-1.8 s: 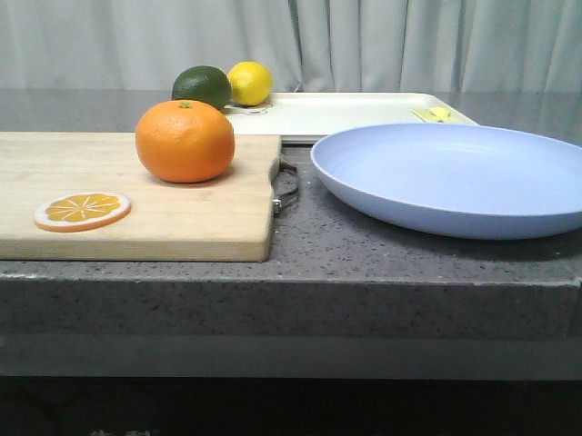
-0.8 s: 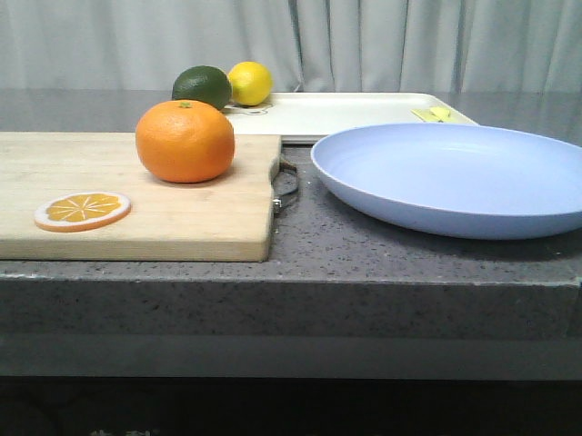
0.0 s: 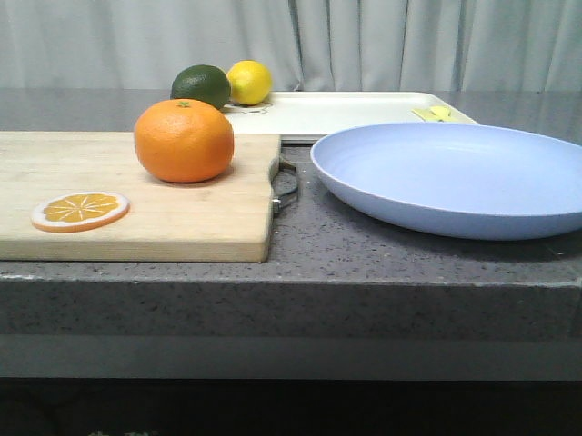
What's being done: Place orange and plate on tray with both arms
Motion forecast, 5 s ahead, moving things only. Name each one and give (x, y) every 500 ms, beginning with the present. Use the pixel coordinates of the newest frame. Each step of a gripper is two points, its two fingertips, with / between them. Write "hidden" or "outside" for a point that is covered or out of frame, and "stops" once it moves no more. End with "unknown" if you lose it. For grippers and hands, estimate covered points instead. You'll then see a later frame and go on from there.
whole orange: (185, 142) (185, 142) (185, 142) (185, 142) (185, 142) (185, 142) (184, 142) (185, 133) (349, 132) (450, 138) (457, 151)
robot's left gripper: outside outside outside outside outside (181, 66)/(250, 67) (172, 134)/(240, 143) (183, 136)/(233, 144) (350, 67)/(408, 65) (448, 136)/(518, 142) (436, 132)/(518, 143)

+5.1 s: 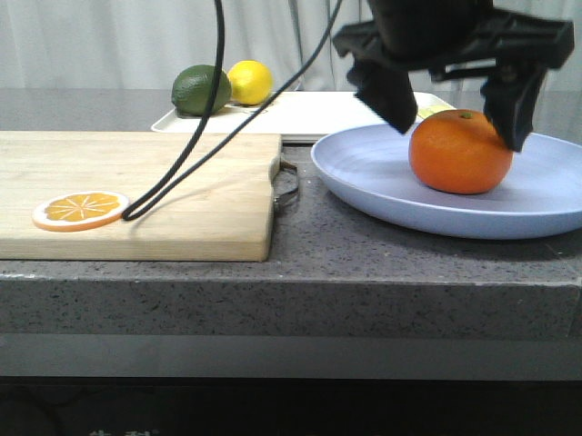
whole orange: (461, 152) (461, 152) (461, 152) (461, 152) (461, 152) (461, 152) (461, 152) (457, 149) (436, 134) (416, 120) (294, 82)
light blue plate: (455, 180) (455, 180) (455, 180) (455, 180) (455, 180) (455, 180) (455, 180) (453, 177) (446, 160) (438, 143) (366, 87)
robot's left gripper: (435, 123)/(517, 134) (451, 53)/(464, 55) (437, 74)/(437, 74) (368, 1)/(368, 1) (50, 21)/(50, 21) outside outside outside outside stops
robot's right gripper: outside outside outside outside outside outside outside outside outside (569, 91)/(576, 93) (466, 55)/(471, 57)

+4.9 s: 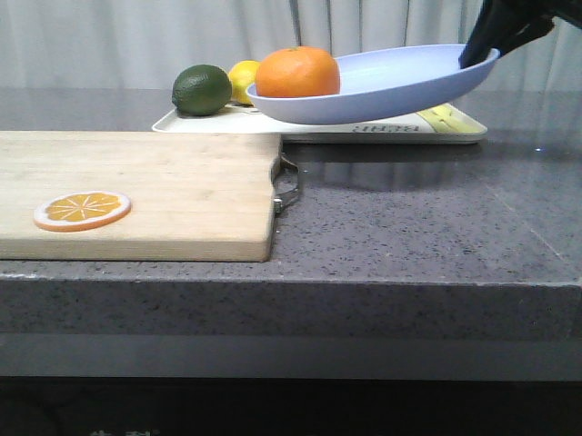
whole orange: (297, 79) (282, 94) stops
light blue plate: (373, 84) (336, 99) (331, 104) stops
robot's right gripper: (484, 58)/(489, 61) (425, 80)/(429, 82) (415, 92)/(421, 95) (408, 73)/(434, 88) outside outside outside outside outside stops

